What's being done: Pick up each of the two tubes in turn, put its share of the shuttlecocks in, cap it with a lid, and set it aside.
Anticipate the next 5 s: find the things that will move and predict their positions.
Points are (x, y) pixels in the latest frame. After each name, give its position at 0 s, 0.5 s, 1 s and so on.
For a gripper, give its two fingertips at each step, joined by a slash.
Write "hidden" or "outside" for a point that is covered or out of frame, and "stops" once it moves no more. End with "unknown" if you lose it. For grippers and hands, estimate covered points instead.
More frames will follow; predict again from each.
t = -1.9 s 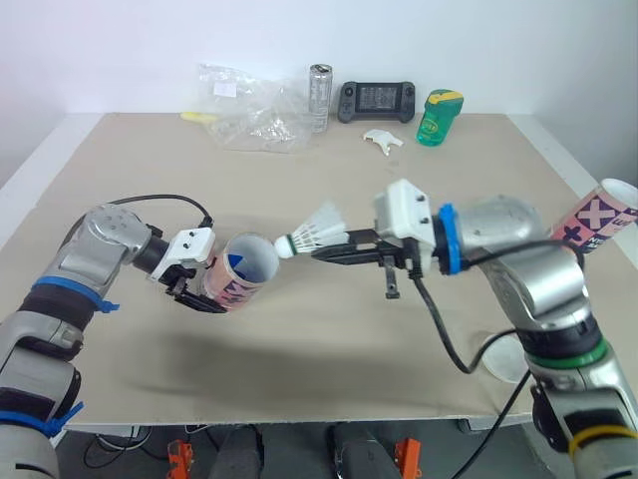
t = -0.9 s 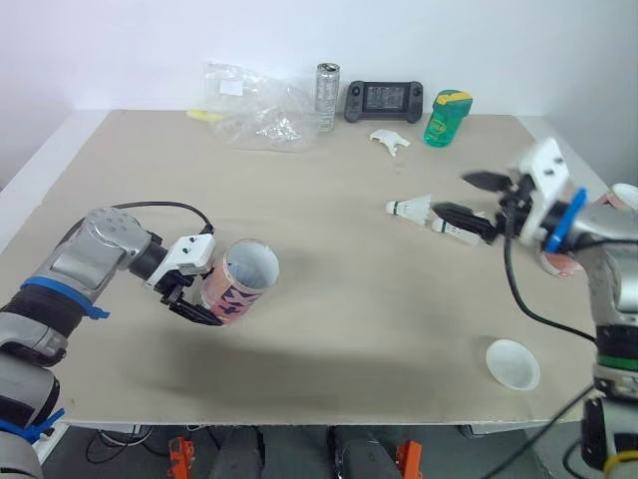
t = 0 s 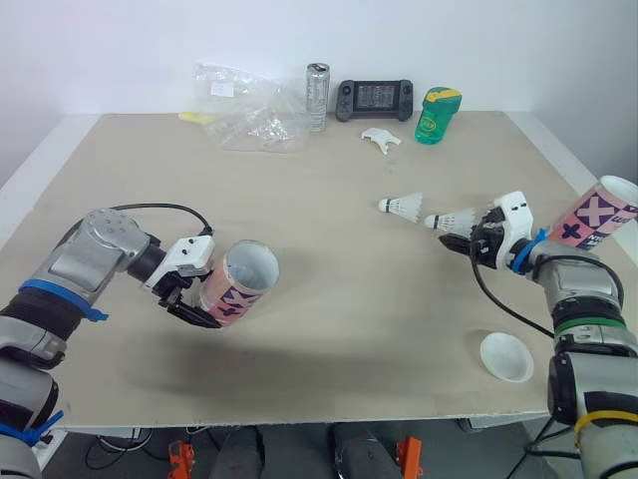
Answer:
white shuttlecock: (451, 222) (462, 214) (348, 242) (267, 265) (251, 271) stops
white shuttlecock: (402, 207) (402, 207) (402, 207) (402, 207) (402, 207) (402, 207) (399, 206) (398, 206) (386, 208) (330, 223) (271, 244)
right gripper: (438, 237)/(473, 222) (454, 224)/(463, 221) (351, 257)/(357, 250) (291, 275)/(291, 256) (364, 224)/(371, 202) (399, 230)/(411, 217) (407, 235)/(420, 223) (402, 225)/(413, 217) (385, 219)/(395, 214) (339, 237)/(344, 230) (289, 258)/(292, 249)

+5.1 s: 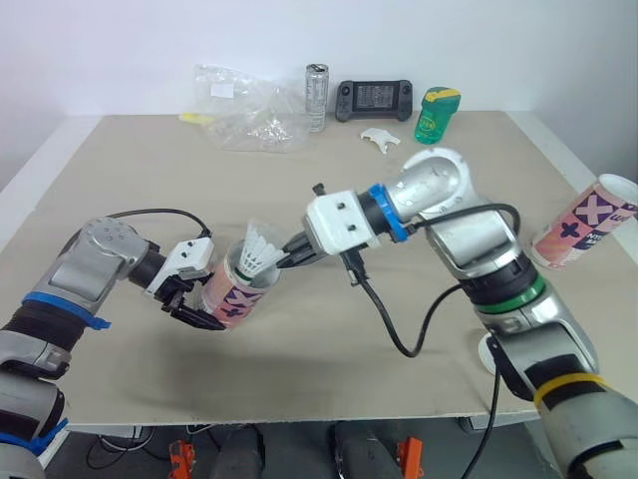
pink shuttlecock tube: (239, 283) (242, 282) (246, 281) (254, 278) (271, 277) (316, 281) (322, 287) (318, 285) stops
white shuttlecock: (257, 254) (252, 266) (256, 264) (262, 259) (277, 257) (318, 264) (323, 270) (320, 268) stops
white round lid: (503, 355) (503, 355) hidden hidden (512, 363) (511, 362) (507, 355) (486, 333) (409, 279) (330, 239) (326, 249)
left gripper: (226, 328)/(237, 288) (228, 328)/(240, 287) (235, 326)/(245, 286) (247, 324)/(254, 285) (270, 324)/(272, 285) (325, 326)/(319, 287) (331, 332)/(325, 294) (326, 329)/(321, 291) (324, 329)/(320, 290) stops
right gripper: (276, 265)/(279, 255) (265, 261)/(256, 238) (264, 252)/(262, 246) (291, 241)/(289, 235) (341, 244)/(337, 231) (466, 305)/(450, 262) (495, 339)/(482, 309) (473, 316)/(472, 309) (398, 261)/(398, 254) (317, 221)/(315, 213) (311, 231)/(307, 224)

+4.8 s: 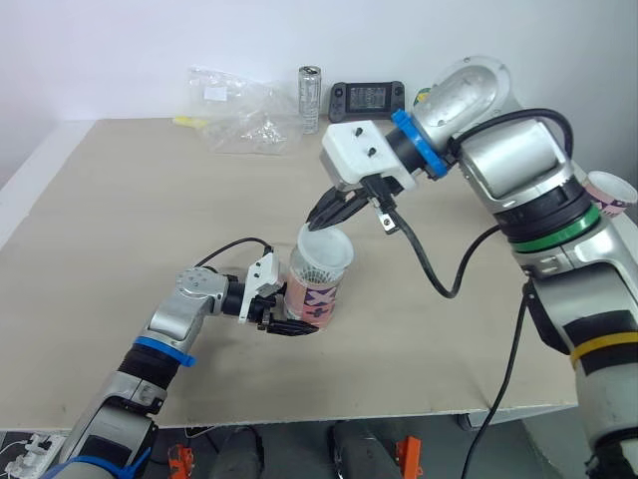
white round lid: (325, 246) (328, 253) (322, 251) (316, 246) (318, 251) (319, 258) (313, 262) stops
right gripper: (309, 230)/(306, 223) (313, 233)/(309, 227) (307, 229)/(304, 223) (301, 225)/(299, 218) (305, 230)/(302, 223) (308, 238)/(303, 227) (302, 240)/(288, 211) (297, 245)/(280, 209) (303, 260)/(299, 251) (330, 278)/(322, 248) (357, 297)/(346, 245)

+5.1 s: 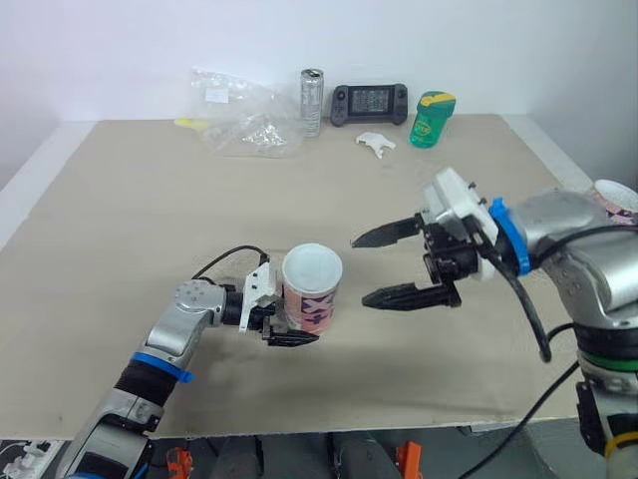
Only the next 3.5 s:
pink shuttlecock tube: (311, 289) (313, 289) (317, 289) (312, 287) (341, 256) (455, 213) (515, 223) (524, 231)
white round lid: (312, 266) (314, 266) (318, 265) (312, 261) (344, 224) (469, 177) (539, 190) (549, 201)
left gripper: (320, 337)/(314, 296) (275, 332)/(265, 290) (257, 333)/(240, 284) (254, 332)/(234, 280) (276, 304)/(256, 253) (320, 262)/(303, 217) (345, 250)/(331, 207) (325, 263)/(309, 223)
right gripper: (362, 300)/(351, 244) (348, 329)/(351, 278) (326, 327)/(334, 280) (305, 323)/(316, 282) (323, 287)/(338, 257) (423, 236)/(453, 216) (472, 242)/(508, 228) (475, 268)/(514, 262)

